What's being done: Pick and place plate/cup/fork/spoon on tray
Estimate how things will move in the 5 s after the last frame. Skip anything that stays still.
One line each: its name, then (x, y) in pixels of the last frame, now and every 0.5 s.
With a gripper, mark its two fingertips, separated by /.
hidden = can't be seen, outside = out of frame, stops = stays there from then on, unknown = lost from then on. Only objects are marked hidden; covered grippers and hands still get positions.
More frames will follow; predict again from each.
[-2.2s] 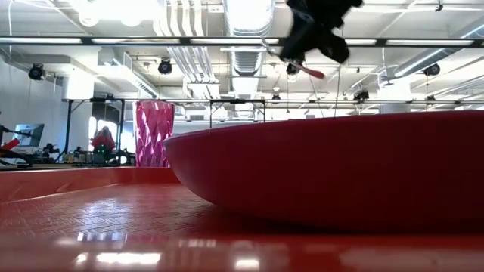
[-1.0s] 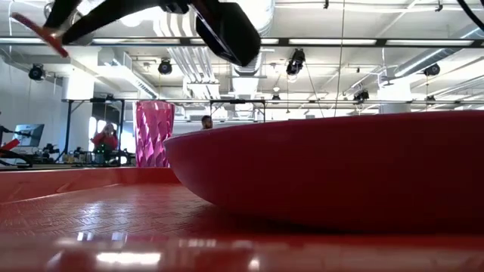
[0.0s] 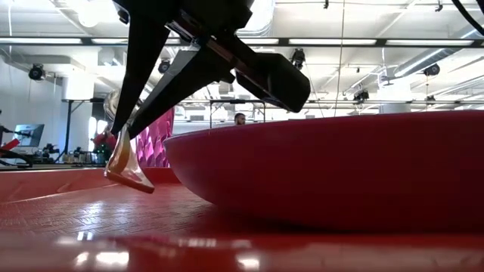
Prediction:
metal spoon with red handle: (124, 143) (69, 193) (83, 198) stops
robot's left gripper: outside outside outside (122, 29)/(115, 27) (144, 57)/(140, 58) (163, 77)/(164, 75) (156, 91)/(157, 91) (155, 95)/(156, 93) (156, 109)/(156, 108) (157, 123)/(156, 123) (156, 122)/(156, 122)
robot's right gripper: (111, 153)/(112, 154) (100, 145)/(116, 155) (129, 121)/(145, 131) outside outside outside outside stops

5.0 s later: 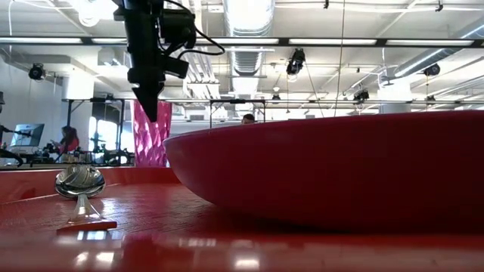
metal spoon with red handle: (83, 198) (83, 198) (83, 198) (83, 198) (83, 198) (83, 198) (83, 198) (83, 198) (83, 198) (55, 192) (26, 187)
pink faceted cup: (151, 137) (184, 81) (239, 61) (299, 53) (344, 52) (312, 50) (275, 39) (268, 48) (270, 45) (268, 47) (266, 50)
deep red plate: (348, 171) (348, 171) (348, 171) (348, 171) (348, 171) (348, 171) (348, 171) (348, 171) (348, 171) (325, 169) (303, 168)
red tray: (242, 219) (242, 219) (242, 219) (242, 219) (242, 219) (242, 219) (242, 219) (242, 219) (242, 219) (236, 220) (230, 220)
robot's left gripper: (156, 122)/(156, 122) (186, 63)/(186, 63) (234, 30)/(234, 30) (295, 17)/(295, 17) (335, 11)/(335, 11) (300, 15)/(300, 15) (268, 8)/(268, 8) (262, 17)/(262, 17) (263, 15)/(263, 15) (262, 15)/(262, 15) (260, 11)/(260, 11)
robot's right gripper: outside outside outside outside outside outside (425, 43)/(425, 43) (456, 184)/(456, 184) outside outside outside

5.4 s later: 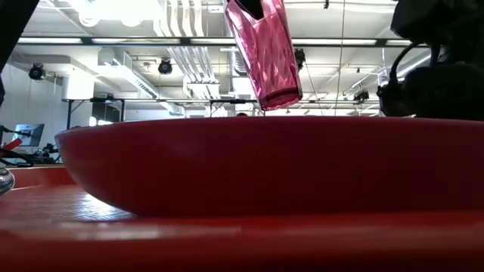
pink faceted cup: (264, 51) (298, 56) (305, 75) (301, 94) (302, 97) (298, 105) (300, 107) (316, 107) (331, 107) (344, 107) (344, 107)
deep red plate: (284, 167) (284, 167) (284, 167) (284, 167) (282, 166) (280, 166) (279, 166) (276, 166) (273, 166) stops
robot's left gripper: (258, 17)/(258, 17) (279, 34)/(279, 34) (290, 47)/(290, 47) (294, 74)/(294, 74) (295, 69)/(295, 69) (290, 88)/(290, 88) (293, 82)/(292, 81) (306, 54)/(301, 48) outside outside outside
robot's right gripper: (426, 224)/(426, 224) (426, 136)/(426, 136) (395, 82)/(395, 82) (393, 81)/(393, 81) (393, 81)/(393, 81) (393, 81)/(393, 81) (393, 81)/(393, 81) (398, 78)/(398, 78) (401, 79)/(401, 79) (435, 77)/(435, 77) (401, 15)/(401, 16)

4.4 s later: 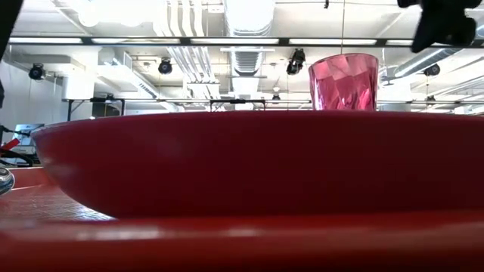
robot's left gripper: outside outside (182, 20)/(182, 19) (216, 117)/(211, 121) (237, 134)/(231, 136) (244, 137)/(239, 140) (233, 153)/(227, 156) (235, 158)/(230, 159) (239, 168)/(233, 171) (241, 168)/(235, 171) (239, 180)/(233, 183)
robot's right gripper: (417, 79)/(417, 79) (419, 44)/(419, 44) outside outside outside outside outside outside stops

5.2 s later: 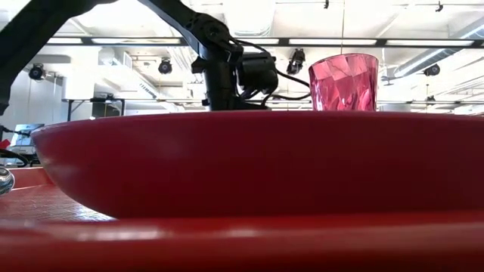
metal fork with red handle: hidden hidden hidden hidden (57, 89) (38, 115) (19, 142) (11, 168) (21, 192) (23, 197) (23, 197)
robot's left gripper: (237, 181)/(234, 182) (215, 156)/(214, 156) (179, 58)/(177, 57) (88, 88)/(83, 86) (42, 100)/(35, 97) outside outside (12, 162)/(3, 162) (57, 153)/outside (168, 36)/(158, 32) outside

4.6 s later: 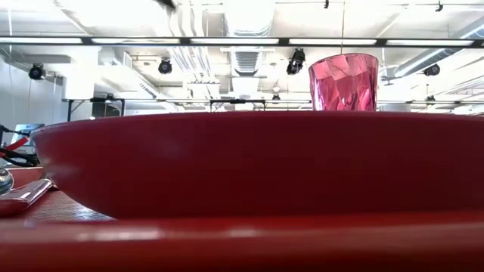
deep red plate: (271, 165) (271, 165) (271, 166) (271, 167) (271, 168) (271, 168) (271, 168) (271, 168) (271, 168) (266, 168) (261, 168)
robot's left gripper: (176, 9)/(170, 4) outside outside outside outside outside outside outside outside outside outside
robot's right gripper: outside outside outside outside outside outside (443, 15)/(443, 15) (467, 93)/(467, 94) outside (479, 219)/(479, 220) (474, 206)/(474, 206)

